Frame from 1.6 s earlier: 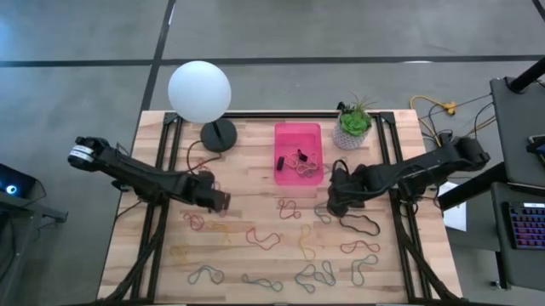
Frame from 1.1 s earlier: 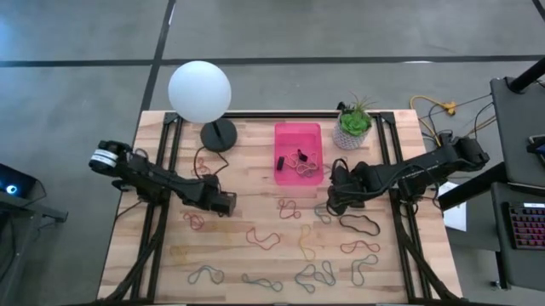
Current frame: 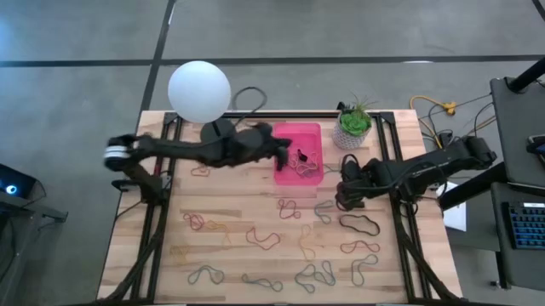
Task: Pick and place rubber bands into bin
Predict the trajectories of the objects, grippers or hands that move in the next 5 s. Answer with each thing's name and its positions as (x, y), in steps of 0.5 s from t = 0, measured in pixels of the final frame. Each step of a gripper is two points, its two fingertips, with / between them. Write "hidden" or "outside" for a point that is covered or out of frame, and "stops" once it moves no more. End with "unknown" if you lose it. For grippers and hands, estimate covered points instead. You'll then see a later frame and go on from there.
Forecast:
red rubber band: (292, 146) (293, 162) (294, 172) stops
robot's left gripper: (293, 139)/(293, 139) (294, 151)/(298, 155) (267, 165)/(272, 176) (249, 185)/(255, 193) (247, 186)/(254, 194) (247, 182)/(254, 191) stops
robot's right gripper: (347, 188)/(356, 179) (360, 204)/(364, 189) (362, 217)/(363, 203) (356, 211)/(360, 199) (349, 206)/(353, 200) (313, 164)/(313, 164) (308, 150)/(317, 143) (298, 151)/(309, 142) (296, 147)/(306, 139) (291, 146)/(300, 137) (312, 171)/(314, 158)

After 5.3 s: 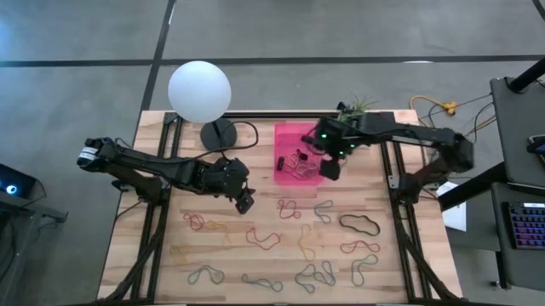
robot's left gripper: (248, 179)/(255, 188) (249, 176)/(256, 186) (249, 177)/(256, 186) (248, 177)/(255, 186) (247, 177)/(254, 186) (247, 177)/(254, 186) (247, 177)/(255, 186) (248, 177)/(255, 186) (247, 177)/(254, 186) (217, 178)/(227, 185) (204, 191)/(213, 196)
robot's right gripper: (323, 165)/(327, 152) (341, 164)/(349, 153) (339, 183)/(341, 172) (334, 180)/(333, 169) (334, 180)/(334, 172) (333, 175)/(333, 173) (332, 176)/(332, 176) (340, 172)/(340, 172) (302, 151)/(302, 150) (299, 165)/(302, 154) (310, 162)/(314, 150)

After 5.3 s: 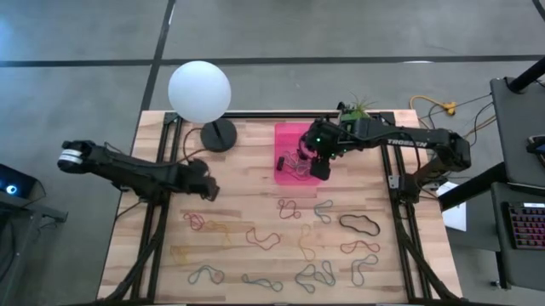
red rubber band: hidden hidden hidden hidden hidden (269, 161) (297, 163) (306, 165) stops
robot's left gripper: (201, 179)/(210, 184) (205, 171)/(213, 177) (208, 175)/(213, 180) (217, 180)/(217, 180) (247, 165)/(247, 165) (274, 163)/(274, 163) (303, 152)/(303, 152) (296, 169)/(300, 177) (241, 201)/(242, 210) (203, 222)/(210, 225) (195, 217)/(200, 221)
robot's right gripper: (311, 162)/(315, 151) (311, 163)/(316, 153) (311, 163)/(317, 154) (311, 163)/(317, 154) (312, 164)/(317, 154) (316, 165)/(321, 154) (337, 158)/(344, 148) (341, 168)/(347, 157) (322, 179)/(325, 168) (314, 183)/(318, 172) (324, 190)/(326, 178)

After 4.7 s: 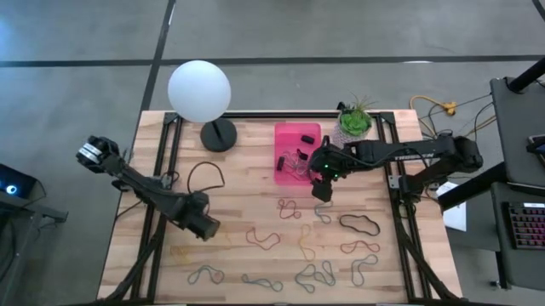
large black rubber band: (359, 224) (359, 224) (359, 224) (359, 224) (346, 220) (316, 195) (301, 169) stops
robot's left gripper: (198, 220)/(204, 223) (195, 215)/(201, 219) (200, 214)/(205, 218) (201, 213)/(206, 218) (201, 213)/(206, 217) (203, 213)/(208, 218) (203, 213)/(208, 217) (204, 213)/(209, 217) (218, 219)/(222, 225) (209, 221)/(209, 228) (195, 217)/(195, 224)
robot's right gripper: (311, 183)/(314, 173) (340, 202)/(342, 190) (354, 220)/(354, 208) (354, 219)/(355, 210) (352, 221)/(352, 221) (309, 172)/(309, 172) (297, 158)/(298, 156) (301, 156)/(305, 149) (334, 205)/(333, 196) (346, 222)/(348, 213) (342, 219)/(344, 210)

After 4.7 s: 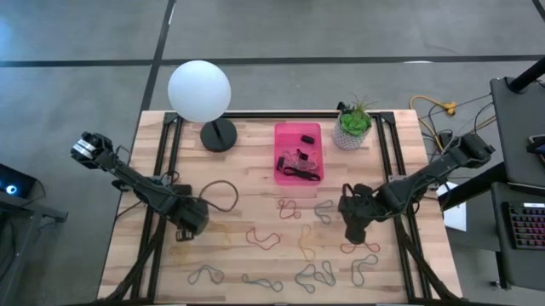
robot's left gripper: (191, 212)/(191, 220) (195, 213)/(195, 220) (195, 219)/(195, 223) (227, 223)/(227, 223) (281, 151)/(281, 151) (295, 151)/(298, 157) (272, 167)/(275, 179) (247, 179)/(253, 190) (246, 184)/(251, 195) stops
robot's right gripper: (345, 222)/(347, 213) (342, 219)/(343, 210) (340, 216)/(342, 208) (340, 215)/(342, 206) (339, 215)/(342, 207) (340, 216)/(342, 208) (333, 219)/(332, 211) (327, 212)/(325, 202) (322, 213)/(321, 208) (309, 206)/(309, 206) (292, 176)/(292, 176)

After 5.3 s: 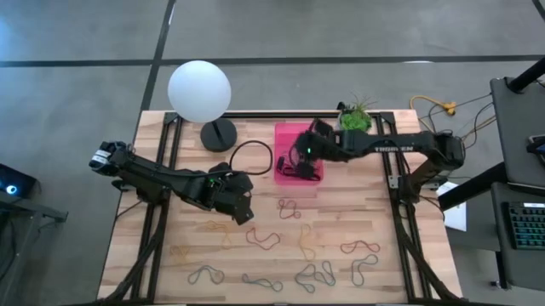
robot's left gripper: (245, 184)/(251, 195) (245, 184)/(251, 195) (240, 193)/(243, 204) (220, 227)/(216, 238) (217, 221)/(216, 231) (213, 230)/(213, 230) (238, 230)/(238, 230) (228, 225)/(228, 229) (225, 227)/(225, 236) (227, 232)/(227, 233) (235, 220)/(235, 220)
robot's right gripper: (302, 149)/(302, 149) (312, 174)/(314, 167) (342, 227)/(343, 216) (349, 244)/(350, 233) (346, 245)/(348, 234) (345, 244)/(347, 232) (342, 238)/(344, 227) (344, 234)/(345, 223) stops

